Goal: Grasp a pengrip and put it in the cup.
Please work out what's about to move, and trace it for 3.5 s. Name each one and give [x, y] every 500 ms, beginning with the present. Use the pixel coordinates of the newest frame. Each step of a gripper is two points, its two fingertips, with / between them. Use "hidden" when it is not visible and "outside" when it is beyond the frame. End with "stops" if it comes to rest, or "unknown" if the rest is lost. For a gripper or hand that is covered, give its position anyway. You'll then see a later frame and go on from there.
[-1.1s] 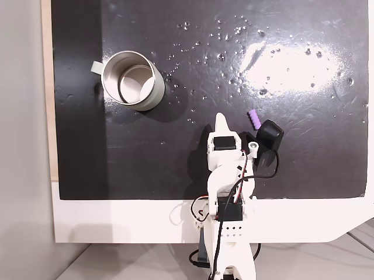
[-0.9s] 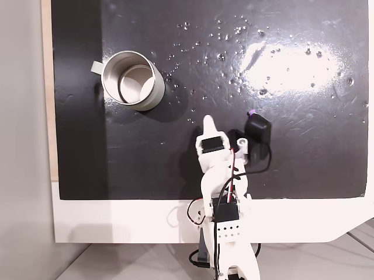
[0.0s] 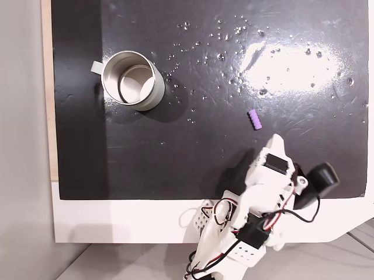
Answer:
gripper: [279, 143]/[279, 143] [297, 139]/[306, 132] [258, 127]/[279, 104] [244, 135]/[266, 113] [245, 130]/[250, 125] [228, 123]/[228, 123] [168, 150]/[168, 149] [113, 108]/[113, 107]

